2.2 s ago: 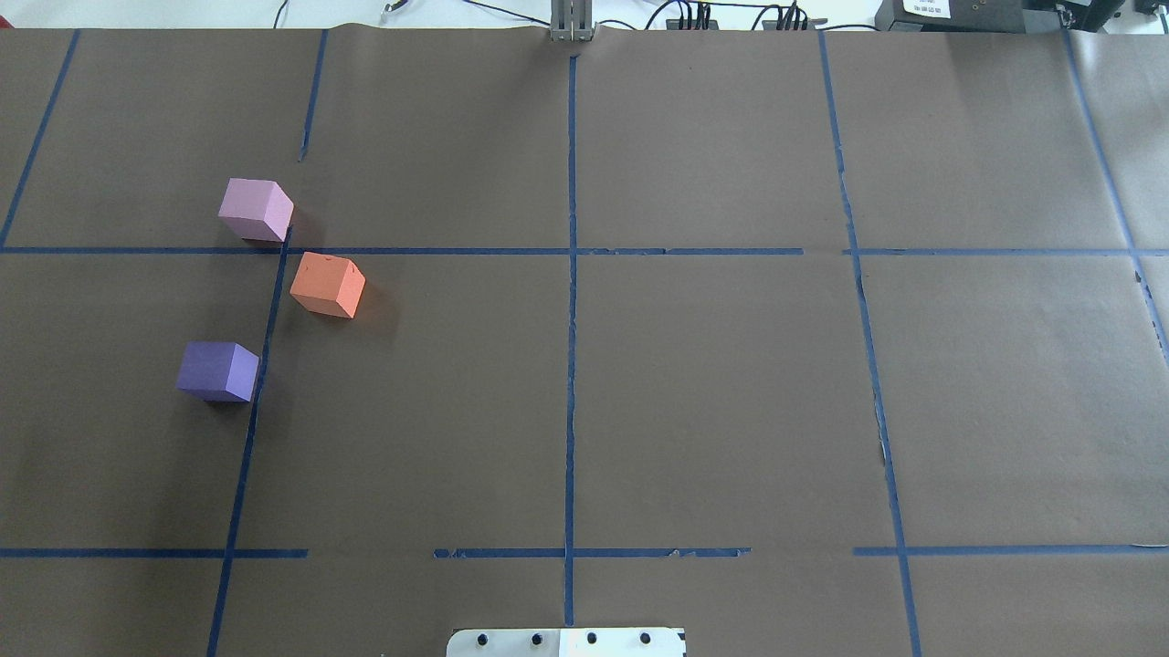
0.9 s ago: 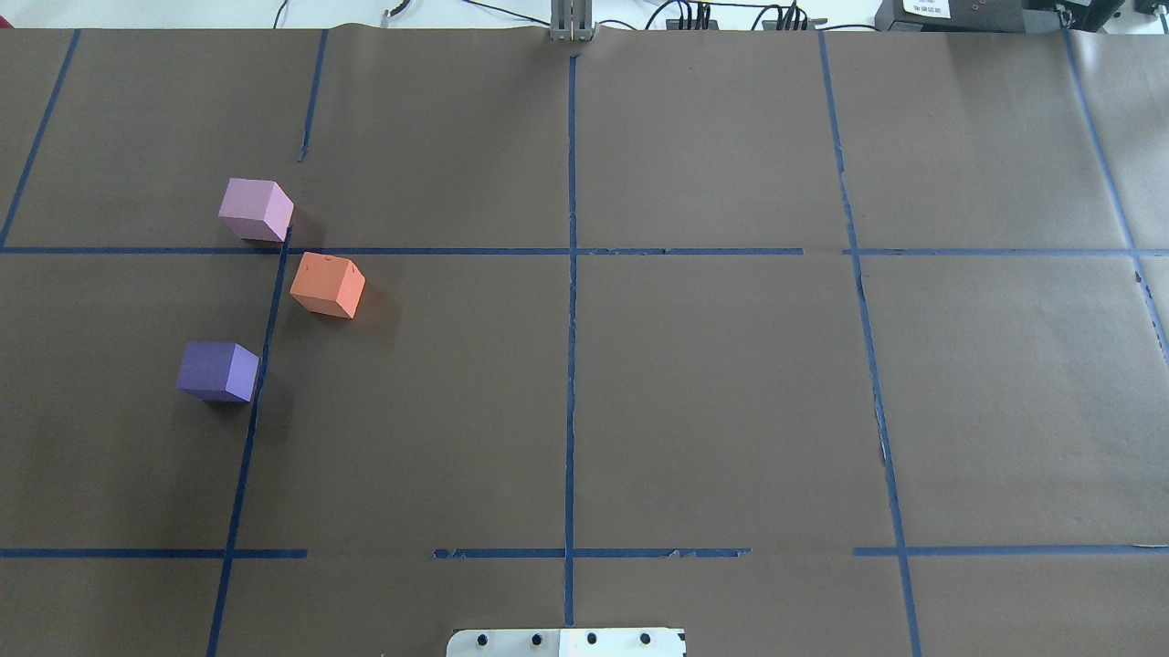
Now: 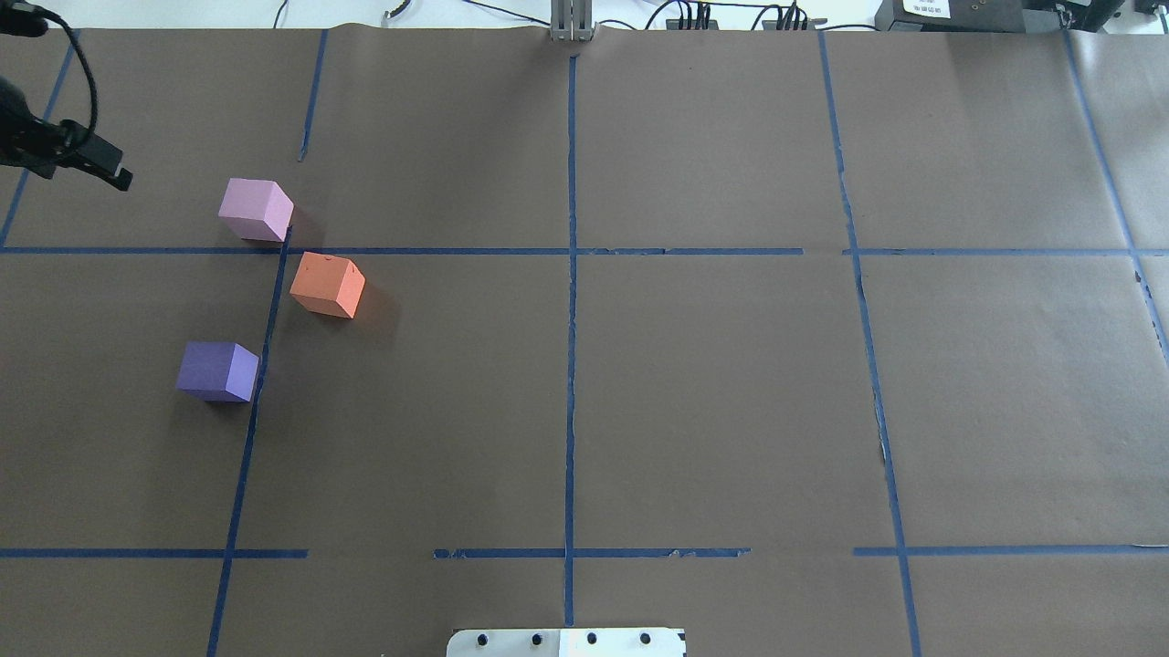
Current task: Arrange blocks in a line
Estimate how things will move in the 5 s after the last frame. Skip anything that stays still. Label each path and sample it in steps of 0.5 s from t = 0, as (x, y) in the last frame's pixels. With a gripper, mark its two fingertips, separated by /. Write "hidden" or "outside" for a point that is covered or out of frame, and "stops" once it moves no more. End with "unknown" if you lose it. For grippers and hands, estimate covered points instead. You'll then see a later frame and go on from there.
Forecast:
orange block: (327, 285) (327, 285) (327, 285) (327, 285) (327, 285) (327, 285) (326, 282) (310, 255) (293, 227) (208, 230) (194, 255)
robot's left gripper: (55, 172)/(126, 185) (223, 238)/(282, 255) (283, 260)/(341, 275) (285, 263)/(346, 273) (284, 269)/(346, 278) (291, 282)/(352, 292) (293, 284)/(352, 293) (309, 284)/(349, 290) (275, 230)/(315, 234) (181, 232)/(224, 234) (168, 250)/(210, 253)

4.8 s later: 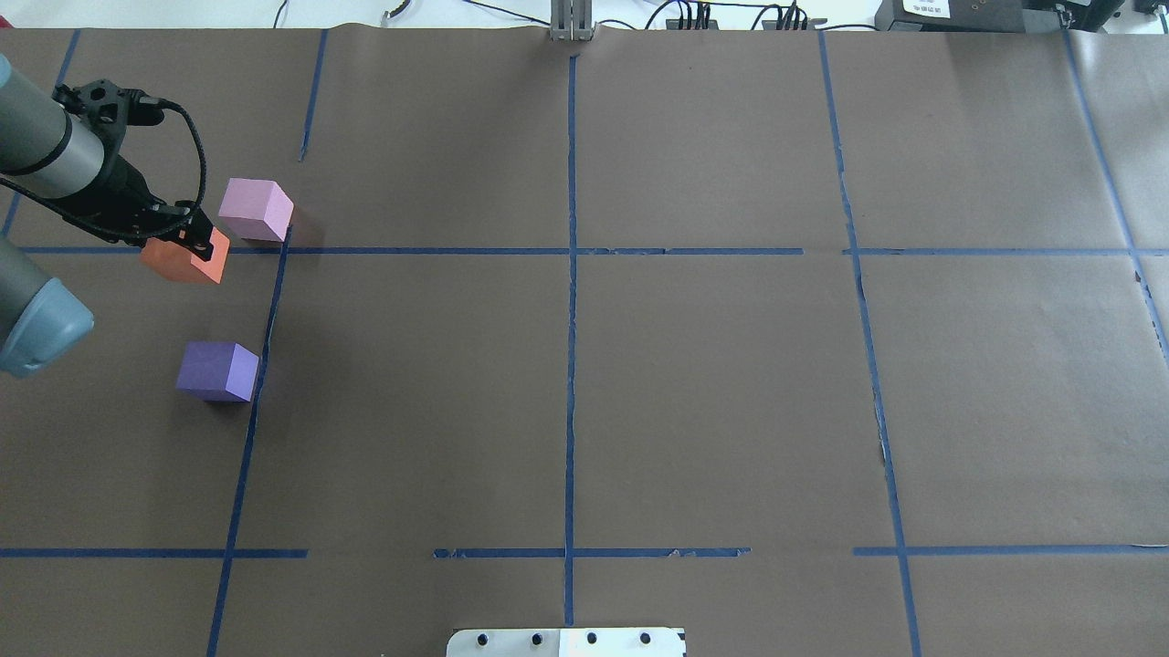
orange block: (186, 252) (212, 262) (219, 272) (223, 274) (230, 276) stops
robot's left gripper: (162, 250)/(205, 253) (185, 257)/(226, 261) (195, 270)/(235, 273) (199, 271)/(239, 274) (207, 275)/(246, 278) (212, 279)/(251, 283) (215, 279)/(254, 283) (203, 277)/(261, 283) (201, 275)/(263, 281) (203, 269)/(267, 273) (192, 255)/(258, 258)

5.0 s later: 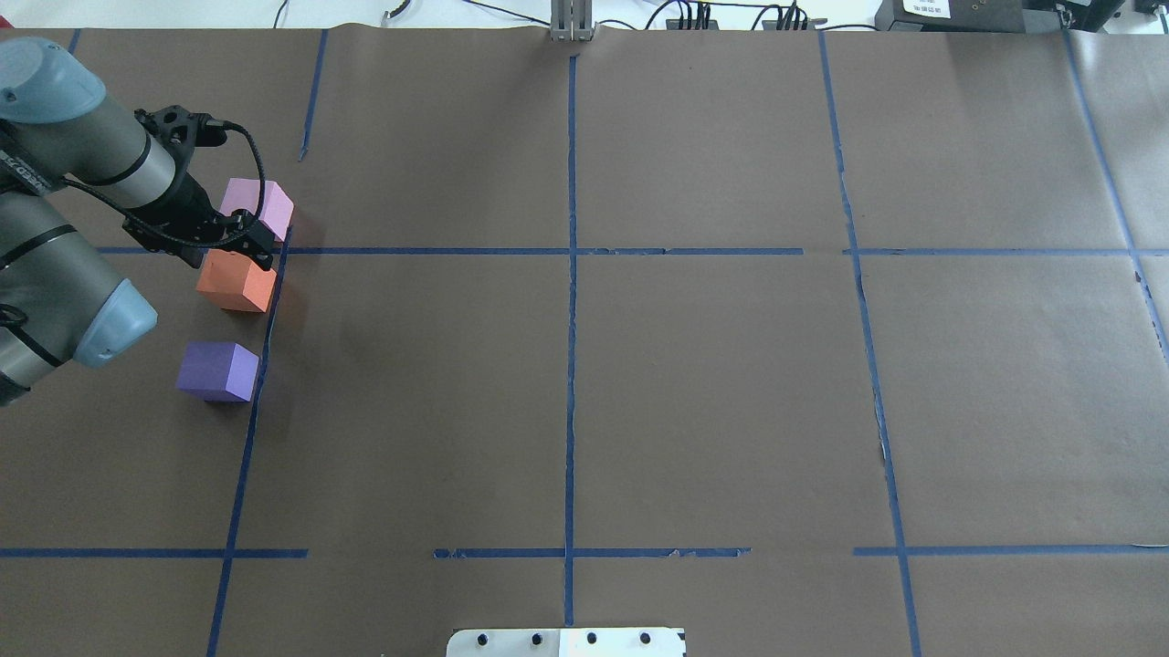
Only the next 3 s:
robot's left gripper: (193, 256)/(259, 259) (134, 220)/(205, 220) outside/(34, 200) outside outside outside outside

